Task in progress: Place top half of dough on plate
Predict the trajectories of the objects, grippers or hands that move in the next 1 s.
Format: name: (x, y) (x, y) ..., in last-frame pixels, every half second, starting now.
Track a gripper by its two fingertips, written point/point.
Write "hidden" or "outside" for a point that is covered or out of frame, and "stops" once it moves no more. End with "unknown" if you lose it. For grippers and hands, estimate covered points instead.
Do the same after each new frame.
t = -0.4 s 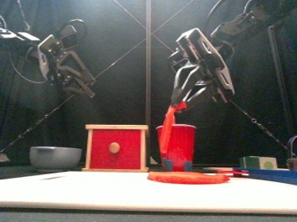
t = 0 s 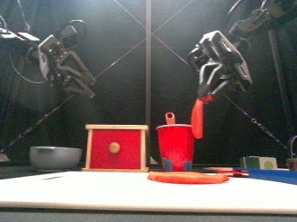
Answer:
orange dough piece: (199, 115) (242, 139) (244, 147)
left gripper: (94, 82)/(93, 96) (95, 84)/(93, 98) (91, 89)/(90, 101)
right gripper: (200, 99)/(206, 100) (241, 125)/(246, 125) (242, 133)/(247, 134)

